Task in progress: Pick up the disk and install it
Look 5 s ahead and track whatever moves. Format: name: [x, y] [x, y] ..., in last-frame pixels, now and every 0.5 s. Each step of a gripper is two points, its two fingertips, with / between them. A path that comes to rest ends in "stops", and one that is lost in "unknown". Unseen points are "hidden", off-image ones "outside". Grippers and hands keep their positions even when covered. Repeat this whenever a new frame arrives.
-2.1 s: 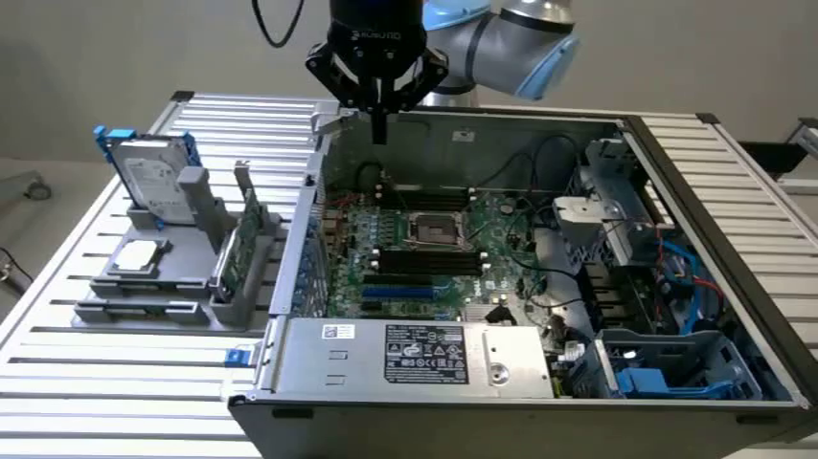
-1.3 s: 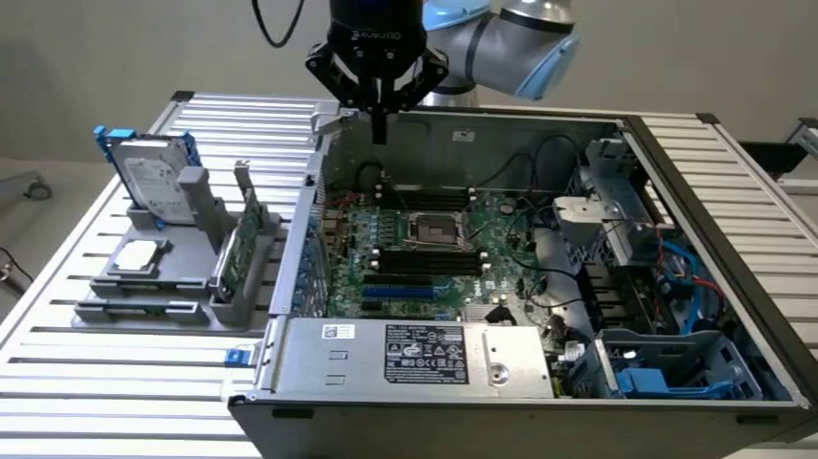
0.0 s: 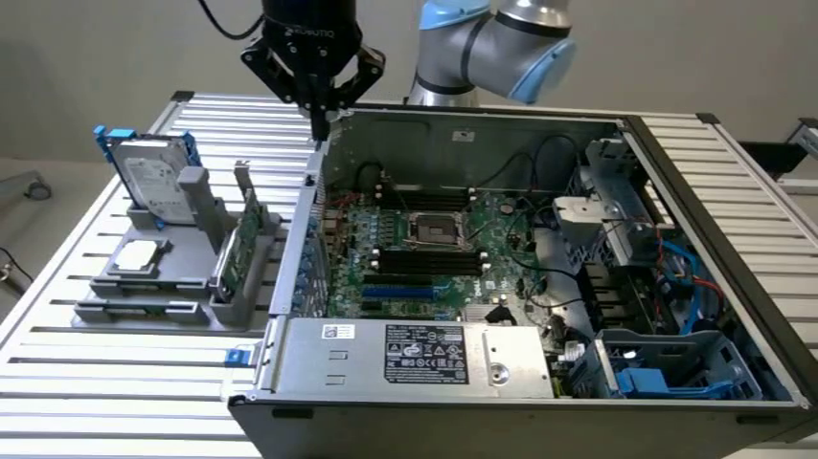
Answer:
gripper: [326, 142]/[325, 142] [305, 141]/[304, 141] [284, 140]/[283, 140] [263, 139]/[263, 139] [243, 138]/[242, 138] [223, 136]/[223, 136] [204, 135]/[204, 135] [188, 132]/[187, 132] [171, 130]/[171, 130] [158, 128]/[157, 127] [149, 125]/[149, 125]

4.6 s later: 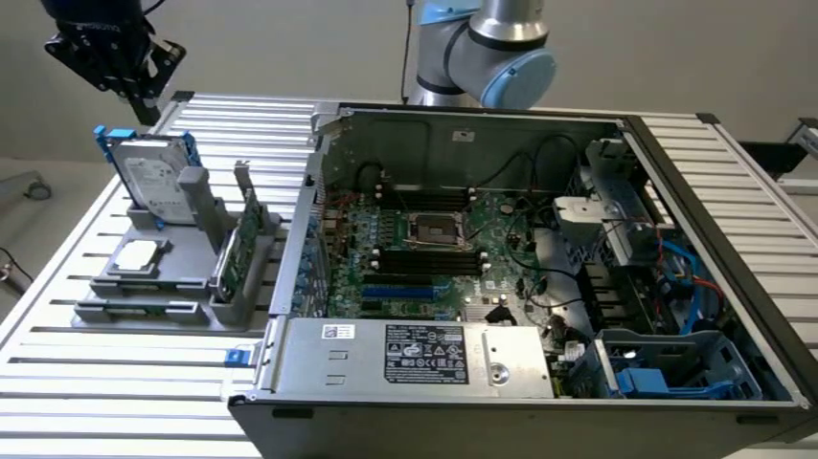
gripper: [156, 127]/[155, 127] [148, 124]/[147, 124] [141, 122]/[140, 122] [132, 120]/[131, 120] [125, 116]/[124, 116] stops

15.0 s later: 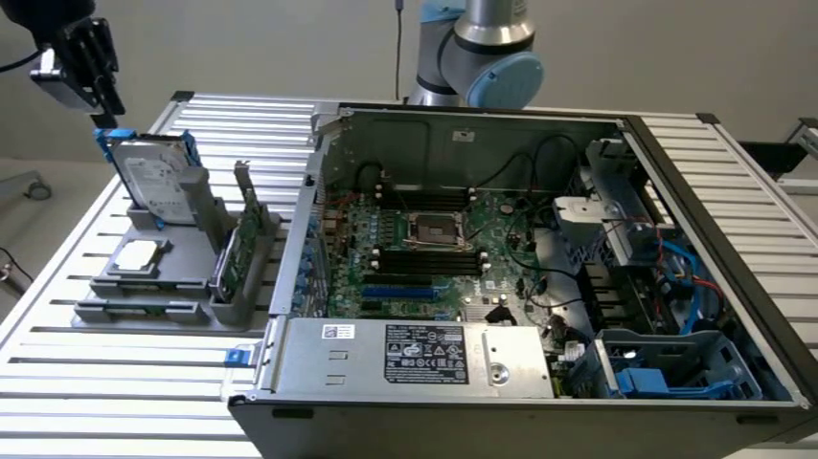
gripper: [118, 120]/[114, 130] [120, 115]/[111, 134] [123, 117]/[112, 139] [127, 123]/[116, 145] [130, 128]/[120, 151] [134, 134]/[123, 156] [137, 140]/[126, 162] [139, 145]/[129, 167] [141, 150]/[131, 172] stops

